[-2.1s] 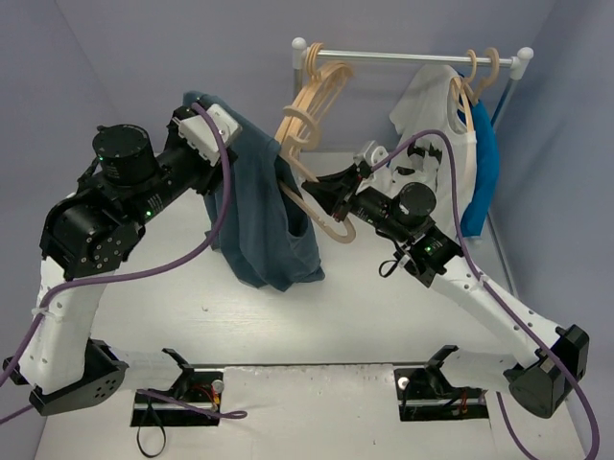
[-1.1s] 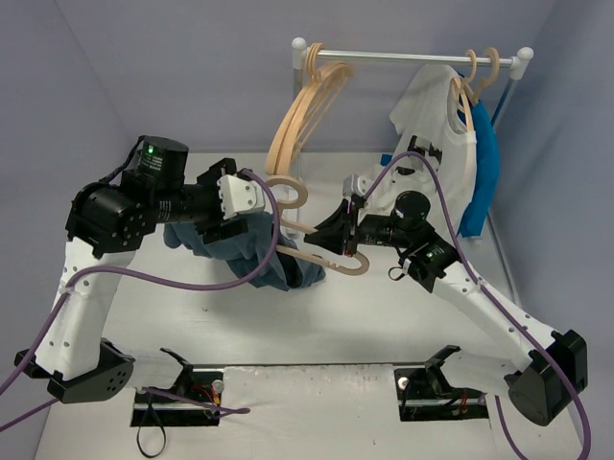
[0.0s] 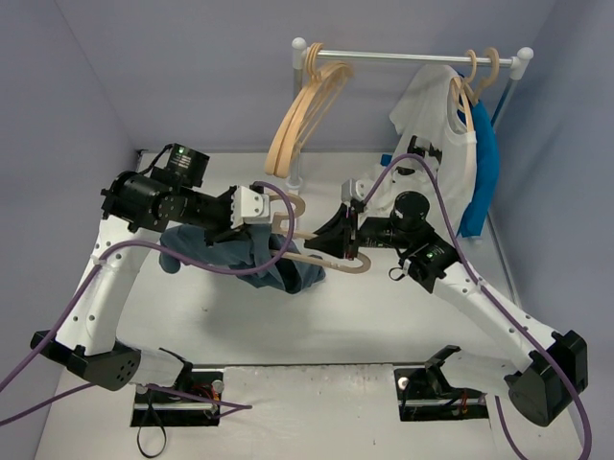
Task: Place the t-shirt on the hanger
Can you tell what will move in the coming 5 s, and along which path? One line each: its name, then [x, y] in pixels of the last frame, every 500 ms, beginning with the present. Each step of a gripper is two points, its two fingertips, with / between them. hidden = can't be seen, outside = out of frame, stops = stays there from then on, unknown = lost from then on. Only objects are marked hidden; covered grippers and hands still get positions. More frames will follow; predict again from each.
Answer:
dark teal t-shirt: [244, 254] [242, 254] [249, 257] [247, 255] [246, 255] [252, 256] [257, 253] [269, 238] [277, 233] [283, 257] [287, 263]
beige hanger: [278, 239] [271, 226] [268, 208] [266, 205] [265, 206] [264, 215] [261, 225] [275, 203] [285, 195] [295, 222] [294, 236]
robot's left gripper: [251, 236]/[251, 237] [244, 234]/[244, 234] [246, 223]/[246, 223] [247, 221]/[247, 221] [247, 221]/[247, 222] [243, 232]/[243, 232] [240, 239]/[240, 239] [257, 218]/[257, 218] [268, 210]/[269, 210] [279, 236]/[279, 236] [281, 252]/[281, 252]
robot's right gripper: [304, 242]/[304, 242] [314, 221]/[325, 201] [305, 227]/[319, 219] [287, 243]/[302, 241] [291, 265]/[301, 263] [328, 237]/[328, 237] [348, 201]/[348, 201] [334, 173]/[334, 173] [316, 161]/[316, 161] [309, 199]/[312, 198] [311, 210]/[329, 199]

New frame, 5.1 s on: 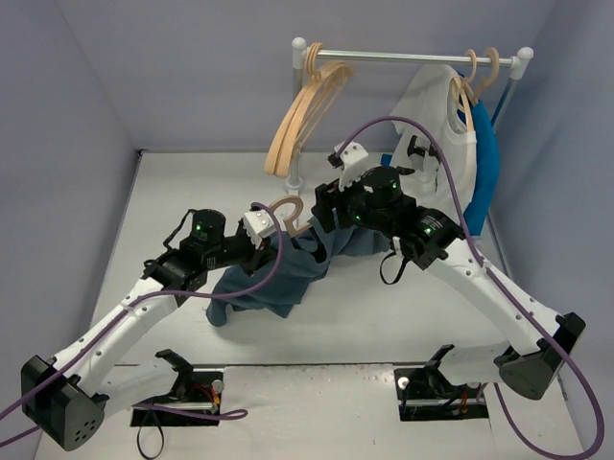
dark teal t-shirt: [288, 264] [289, 266] [288, 272] [289, 274] [288, 275] [287, 275] [292, 275] [294, 263] [277, 205] [261, 165] [310, 240]
beige hanger: [294, 238] [287, 244] [287, 250] [288, 255] [287, 257] [286, 257] [289, 250] [290, 227] [283, 155] [286, 113] [326, 192]
robot's left gripper: [280, 252]/[280, 252] [269, 258]/[269, 258] [269, 262]/[269, 263] [268, 265]/[268, 265] [266, 265]/[266, 266] [265, 266]/[265, 267] [248, 251]/[250, 260] [215, 199]/[227, 219] [103, 132]/[150, 143] [38, 137]/[94, 137] [65, 128]/[117, 130]
robot's right gripper: [314, 209]/[334, 197] [346, 224]/[359, 204] [323, 257]/[328, 237] [322, 260]/[322, 256] [325, 264]/[326, 257] [329, 268]/[329, 267] [334, 260]/[334, 259] [341, 245]/[341, 245] [327, 163]/[327, 162] [324, 159]/[324, 158] [365, 228]/[365, 227]

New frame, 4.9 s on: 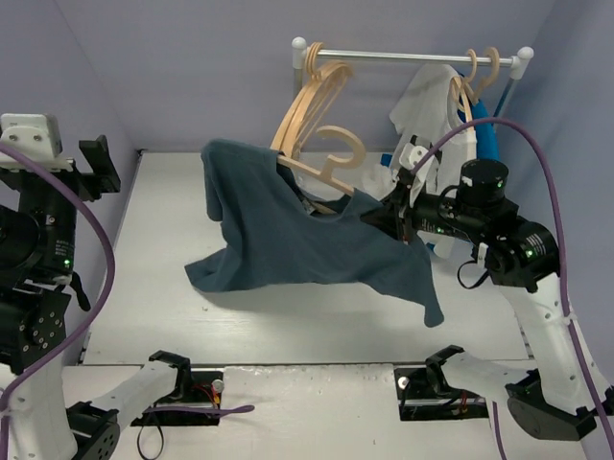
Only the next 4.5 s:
dark teal t-shirt: [307, 233] [318, 259] [386, 223] [424, 192] [406, 188] [395, 171] stops
beige hanger: [320, 185] [342, 210] [416, 156] [443, 107] [429, 124] [420, 91] [413, 101] stops
robot's left gripper: [55, 131]/[108, 132] [96, 129]/[142, 134] [111, 133]/[155, 140] [117, 134]/[160, 141] [131, 146]/[171, 153] [138, 174]/[176, 178] [144, 196]/[180, 199] [142, 197]/[179, 200] [138, 224]/[174, 226] [134, 225]/[171, 228]
robot's right gripper: [360, 217]/[361, 216] [373, 254]/[373, 254] [441, 193]/[442, 192] [457, 159]/[458, 158] [436, 165]/[437, 165] [423, 127]/[424, 127] [413, 136]/[421, 136] [454, 136]/[504, 138] [478, 221]/[527, 229] [474, 229]/[522, 237]

